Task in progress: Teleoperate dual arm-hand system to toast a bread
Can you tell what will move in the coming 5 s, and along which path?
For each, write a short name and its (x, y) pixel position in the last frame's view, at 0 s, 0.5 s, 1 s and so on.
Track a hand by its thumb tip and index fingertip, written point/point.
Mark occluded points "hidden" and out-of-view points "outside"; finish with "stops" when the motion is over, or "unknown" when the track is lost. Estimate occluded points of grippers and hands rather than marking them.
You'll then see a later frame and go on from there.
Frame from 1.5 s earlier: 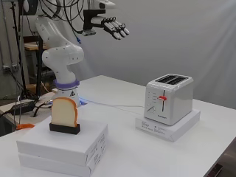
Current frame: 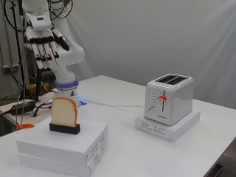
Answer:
five-fingered robot hand: (68, 49)/(58, 63) (54, 60)/(43, 76) (41, 70)/(28, 90) (35, 75)/(24, 95) (76, 76)/(73, 92) (92, 85)/(93, 98) (98, 85)/(99, 96) (89, 73)/(86, 83) (81, 78)/(77, 91) (72, 83)/(69, 95) (64, 86)/(60, 96)

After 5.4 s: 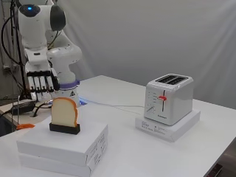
slice of bread: (65, 114) (65, 114) (65, 114) (64, 114) (88, 83) (152, 57) (189, 66) (178, 67) (174, 71) (177, 76) (178, 79)
five-fingered robot hand: (58, 89)/(53, 97) (71, 78)/(68, 84) (83, 87)/(77, 104) (69, 99)/(65, 122) (90, 73)/(90, 80) (155, 51)/(161, 51) (190, 63)/(200, 65) (180, 62)/(190, 65) (178, 64)/(187, 66) (181, 64)/(191, 64) (180, 68)/(191, 70)

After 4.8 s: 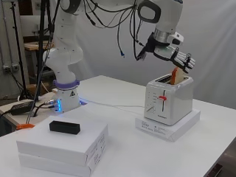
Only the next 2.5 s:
slice of bread: (178, 79) (178, 79) (178, 79) (178, 82) (177, 87) (177, 88)
red toaster lever: (162, 98) hidden hidden hidden (162, 108) (163, 109)
five-fingered robot hand: (183, 63)/(194, 63) (176, 74)/(185, 81) (169, 84)/(175, 98) (163, 97)/(166, 116) (168, 89)/(171, 103) (170, 54)/(177, 60)

